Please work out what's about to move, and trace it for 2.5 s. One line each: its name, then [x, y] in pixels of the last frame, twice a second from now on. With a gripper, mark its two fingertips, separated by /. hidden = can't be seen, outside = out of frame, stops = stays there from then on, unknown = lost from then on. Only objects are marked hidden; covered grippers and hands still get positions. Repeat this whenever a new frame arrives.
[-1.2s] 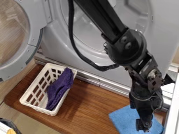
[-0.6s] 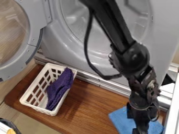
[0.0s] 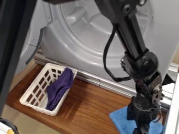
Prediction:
blue cloth: [136, 123] [134, 122] [123, 117] [112, 114] [102, 112] [93, 110]
black robot gripper: [135, 133]/[144, 133] [133, 133]/[141, 133] [121, 130]/[129, 129] [111, 127]/[118, 126] [101, 126]/[108, 124] [94, 124]/[100, 122]

